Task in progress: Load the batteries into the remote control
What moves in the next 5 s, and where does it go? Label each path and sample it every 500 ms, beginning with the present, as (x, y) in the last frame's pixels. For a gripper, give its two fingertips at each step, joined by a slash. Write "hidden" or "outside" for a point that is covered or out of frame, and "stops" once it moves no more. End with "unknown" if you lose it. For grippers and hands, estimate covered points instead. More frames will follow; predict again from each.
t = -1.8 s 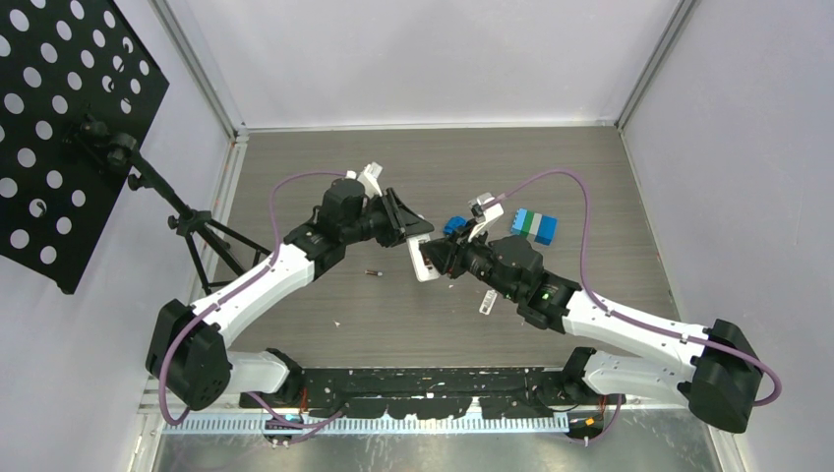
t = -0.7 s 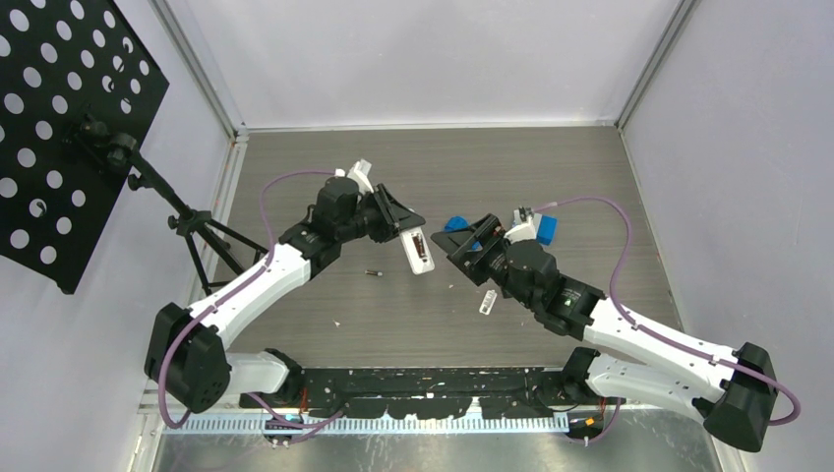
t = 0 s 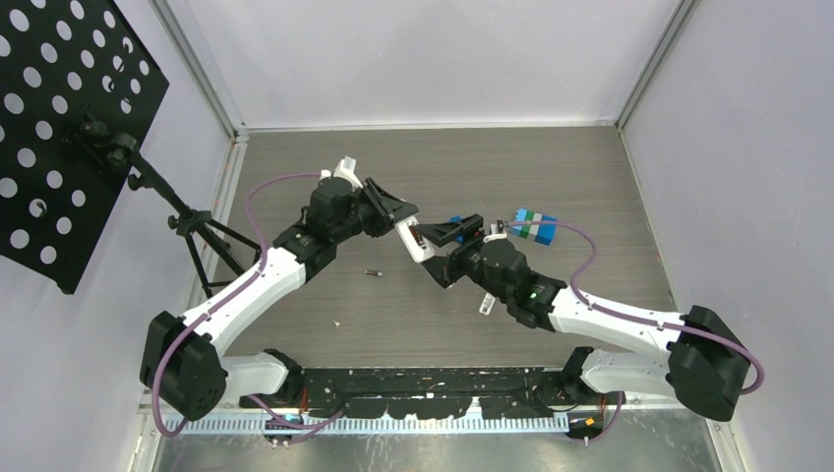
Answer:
white remote control: (409, 235) (409, 235) (409, 232) (406, 229) (399, 235) (392, 249) (390, 250) (389, 249) (367, 249) (333, 252) (312, 254)
small dark battery: (417, 237) (416, 237) (416, 235) (412, 233) (404, 239) (395, 257) (393, 258) (391, 258) (370, 257) hidden hidden
robot's left gripper: (410, 212)/(414, 208) (411, 213)/(415, 208) (410, 211)/(414, 207) (408, 206)/(412, 201) (401, 212)/(405, 209) (406, 228)/(410, 229) (406, 229)/(410, 231) (402, 230)/(406, 231) (385, 226)/(392, 226) (319, 224)/(327, 222) (304, 225)/(313, 223)
robot's right gripper: (417, 227)/(419, 255) (410, 220)/(411, 247) (412, 217)/(412, 239) (412, 219)/(411, 230) (425, 225)/(433, 237) (404, 263)/(419, 256) (394, 261)/(410, 253) (396, 258)/(403, 255) (400, 261)/(417, 256) (371, 269)/(391, 265) (366, 275)/(385, 265)

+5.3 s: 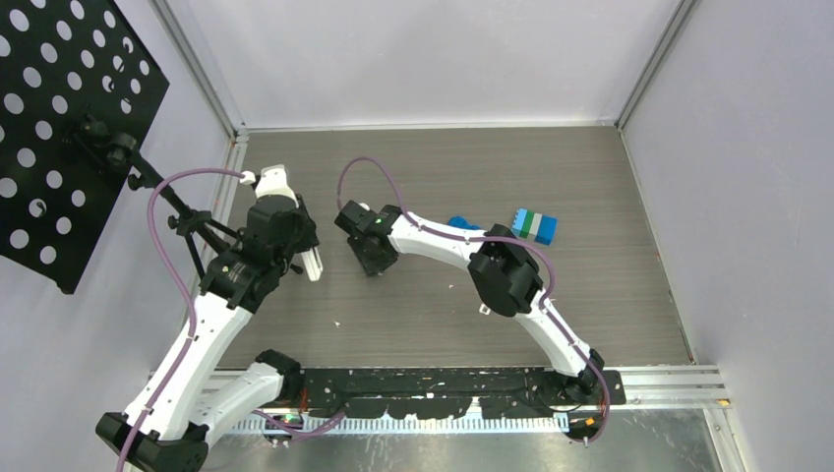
white remote control: (309, 253) (312, 254) (339, 251) (395, 243) (426, 243) (428, 243) (427, 243) (427, 243) (425, 234) (425, 223) (430, 219)
small dark battery: hidden hidden hidden (401, 250) (430, 250) (432, 250) (431, 250) (430, 250) (429, 240) (431, 226) (435, 223)
small dark battery: (374, 272) (374, 272) (393, 261) (434, 232) (434, 242) (430, 248) (429, 249) (428, 250) (427, 241) (428, 228) (432, 224)
robot's left gripper: (302, 224)/(311, 222) (306, 225)/(315, 223) (326, 224)/(334, 223) (402, 220)/(407, 220) (433, 221)/(437, 219) (433, 222)/(437, 220) (432, 223)/(435, 220) (431, 224)/(433, 220) (428, 221)/(430, 216) (427, 201)/(427, 196) (433, 199)/(433, 194)
robot's right gripper: (373, 274)/(382, 268) (380, 273)/(387, 269) (393, 272)/(394, 271) (436, 237)/(438, 237) (438, 251)/(440, 251) (431, 257)/(436, 256) (430, 256)/(433, 256) (424, 247)/(430, 247) (428, 235)/(447, 239) (451, 226)/(464, 246) (435, 216)/(443, 234)

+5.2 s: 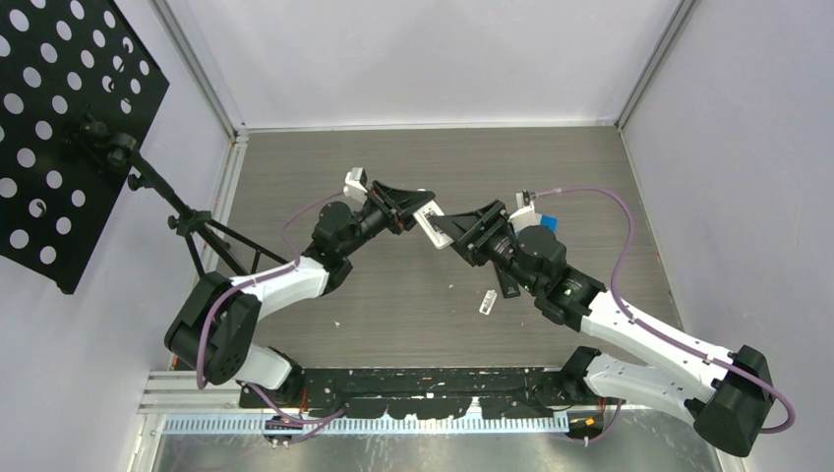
white remote control: (430, 219) (432, 217) (434, 222) (435, 226) (433, 229) (431, 231) (427, 230) (428, 234) (425, 229) (418, 227) (407, 247)
small dark battery: (435, 223) (437, 221) (438, 226) (439, 231) (437, 234) (434, 237) (431, 237) (431, 241) (429, 234) (423, 231) (416, 248)
small dark battery: (433, 224) (434, 223) (436, 228) (436, 232) (435, 236) (431, 239) (427, 238) (428, 242) (426, 235) (420, 234) (413, 251)
robot's left gripper: (434, 199)/(433, 193) (435, 196)/(434, 190) (433, 195)/(432, 189) (439, 203)/(439, 199) (438, 204)/(438, 200) (435, 207)/(436, 204) (433, 209)/(435, 206) (433, 210)/(435, 208) (428, 202)/(429, 199) (420, 205)/(422, 197) (406, 222)/(409, 218)
robot's right gripper: (435, 219)/(442, 232) (433, 220)/(438, 228) (428, 218)/(432, 225) (436, 228)/(441, 236) (434, 235)/(438, 239) (433, 232)/(438, 240) (430, 231)/(434, 236) (432, 234)/(440, 244) (427, 232)/(426, 242) (417, 238)/(416, 240) (415, 257)/(415, 258)

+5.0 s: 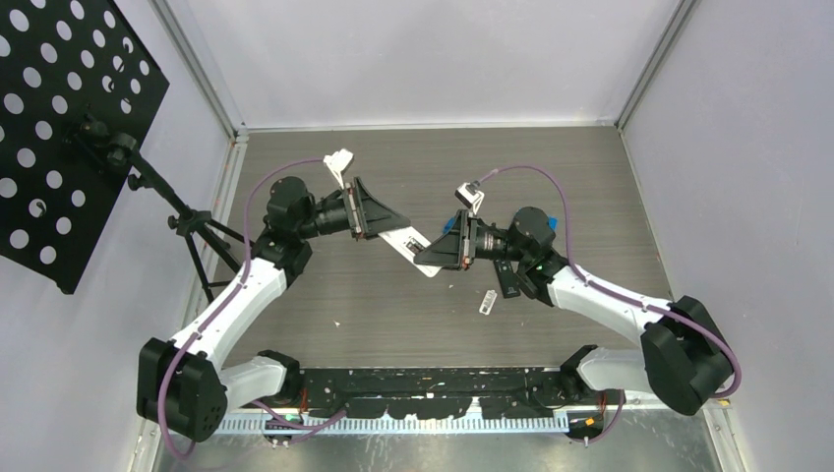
white remote control: (407, 248) (408, 256) (409, 260) (414, 270) (419, 280) stops
small dark battery: (416, 249) (417, 257) (418, 261) (425, 270) (428, 279) (425, 278) (425, 279) (425, 279) hidden hidden (425, 279)
small dark battery: (413, 252) (415, 260) (416, 263) (423, 273) (428, 282) (425, 281) (425, 281) (425, 282) hidden hidden (425, 282)
white battery cover: (487, 303) (487, 303) (487, 303) (487, 303) (487, 303) (487, 303) (487, 303) (473, 285) (459, 266) (452, 260) (447, 250)
robot's left gripper: (406, 224)/(409, 220) (406, 239)/(407, 237) (401, 242)/(404, 240) (410, 256)/(415, 253) (413, 264)/(418, 260) (386, 281)/(406, 266) (366, 281)/(390, 266) (396, 269)/(419, 264) (432, 269)/(449, 266) (450, 271)/(450, 271) (449, 266)/(449, 266)
robot's right gripper: (415, 258)/(415, 259) (416, 267)/(417, 267) (427, 253)/(442, 258) (478, 275)/(500, 283) (485, 293)/(506, 303) (481, 288)/(501, 299) (492, 294)/(499, 298) (481, 278)/(486, 283) (460, 258)/(464, 264) (454, 252)/(458, 259) (450, 246)/(469, 262)

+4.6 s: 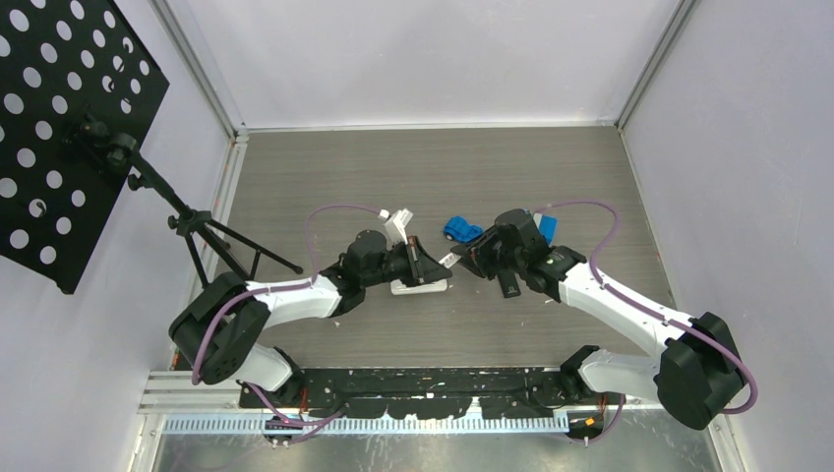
white battery cover: (451, 259) (446, 248) (437, 269) (435, 274) (434, 274) (434, 274) (430, 274) (427, 275) stops
robot's left gripper: (450, 271)/(450, 271) (446, 263)/(446, 263) (433, 281)/(433, 281) (430, 286)/(431, 286) (430, 287)/(430, 286) (427, 282)/(430, 281) (387, 262)/(410, 257) (378, 276)/(395, 270) (382, 281)/(397, 275) (387, 288)/(398, 284) (391, 286)/(399, 283)
robot's right gripper: (454, 251)/(458, 259) (451, 248)/(469, 260) (447, 265)/(458, 263) (442, 267)/(448, 265) (440, 269)/(445, 268) (441, 268)/(441, 268) (442, 275)/(443, 275) (433, 270)/(434, 270) stops

